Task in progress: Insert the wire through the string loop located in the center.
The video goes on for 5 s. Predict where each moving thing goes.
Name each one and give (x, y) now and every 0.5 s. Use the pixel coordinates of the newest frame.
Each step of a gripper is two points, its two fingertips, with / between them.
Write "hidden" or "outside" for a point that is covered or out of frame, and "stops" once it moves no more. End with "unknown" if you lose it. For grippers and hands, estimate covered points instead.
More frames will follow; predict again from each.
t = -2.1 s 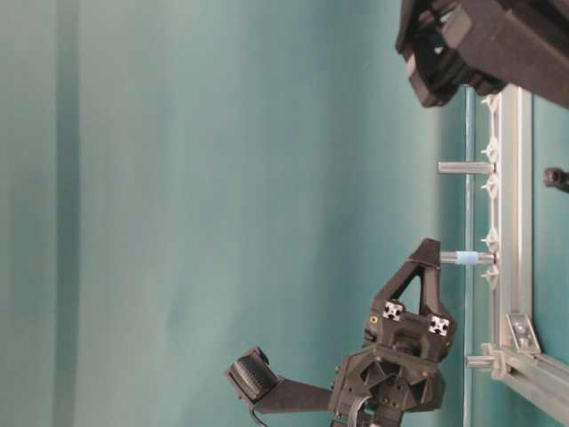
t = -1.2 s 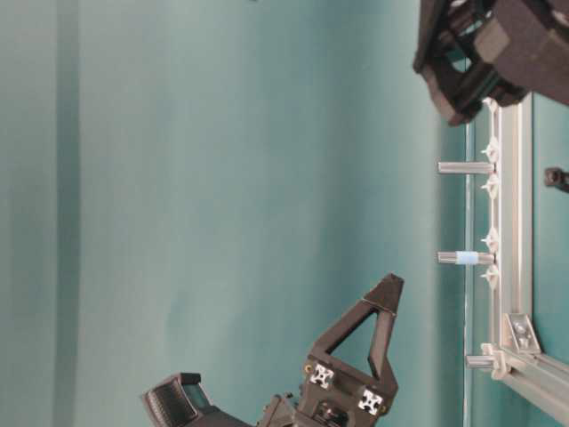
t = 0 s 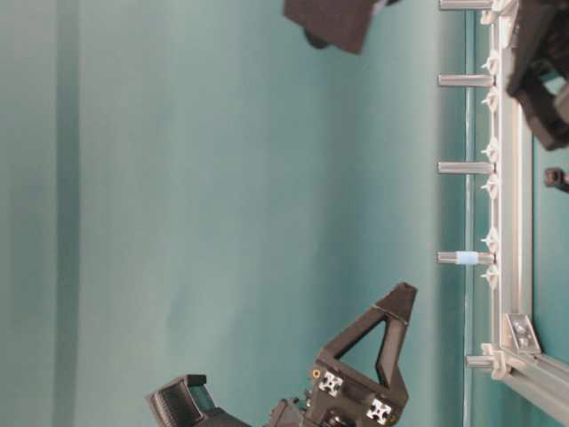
left gripper: (412, 286)/(408, 284) (417, 290)/(413, 287) (418, 290)/(414, 287) (419, 290)/(416, 287) (421, 291)/(417, 288) (424, 292)/(420, 289) (426, 293)/(422, 289) (429, 293)/(424, 289) (434, 294)/(428, 290) (438, 296)/(431, 292) (440, 296)/(432, 293)

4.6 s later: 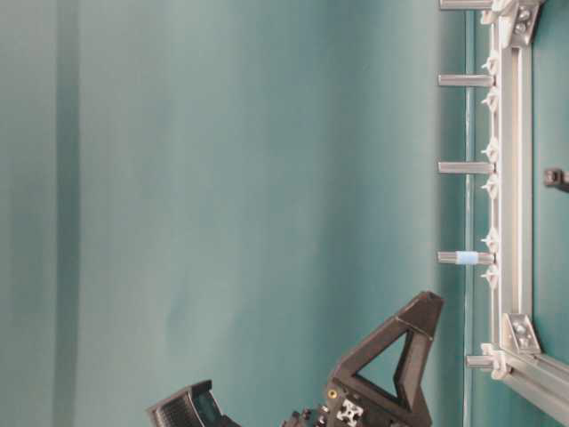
left gripper: (439, 296)/(431, 293) (440, 297)/(432, 293) (442, 297)/(433, 293) (444, 298)/(434, 293) (458, 305)/(448, 299) (488, 319)/(467, 309) (527, 309)/(504, 295) (567, 281)/(555, 262) (567, 271)/(567, 249) (567, 255)/(567, 234) (567, 235)/(567, 224)

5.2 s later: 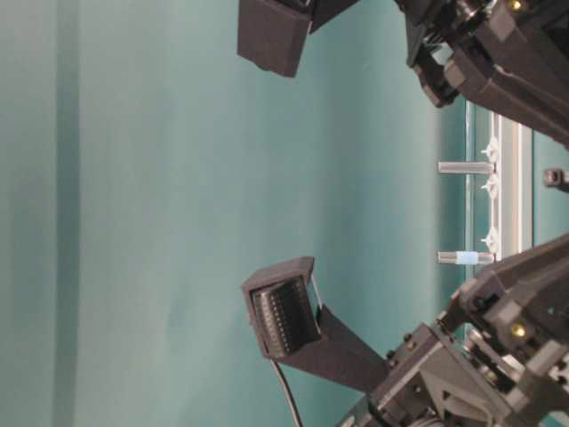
black zip-tie loop: (557, 179) (557, 179) (557, 179) (557, 179) (557, 179) (557, 179) (557, 179) (560, 182) (563, 186) (565, 189) (561, 183)
left gripper: (567, 230)/(567, 226) (567, 230)/(567, 226) (567, 230)/(567, 227) (567, 230)/(567, 227) (567, 232)/(567, 228) (567, 270)/(567, 266) (567, 359)/(567, 354) outside outside outside outside
right gripper: (567, 166)/(567, 165) (567, 163)/(567, 160) (567, 159)/(567, 156) (567, 159)/(567, 149) (567, 160)/(567, 142) (567, 144)/(567, 124) (567, 141)/(567, 120) (567, 141)/(567, 120) (567, 142)/(567, 122) stops

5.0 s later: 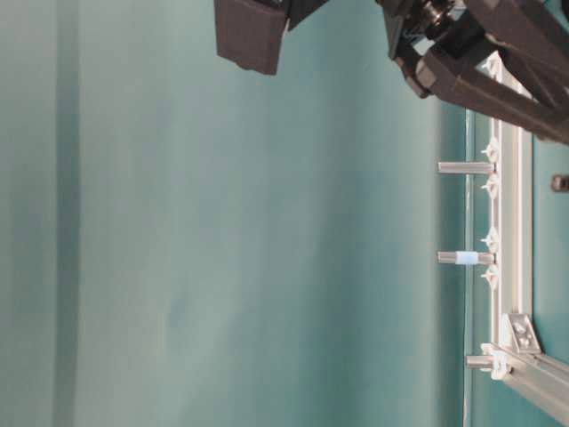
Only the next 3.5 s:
right gripper: (567, 146)/(567, 125) (567, 146)/(567, 125) (567, 145)/(567, 125) (567, 145)/(567, 124) (504, 123)/(517, 100) (439, 102)/(466, 76) (392, 86)/(417, 58) (391, 82)/(414, 58)

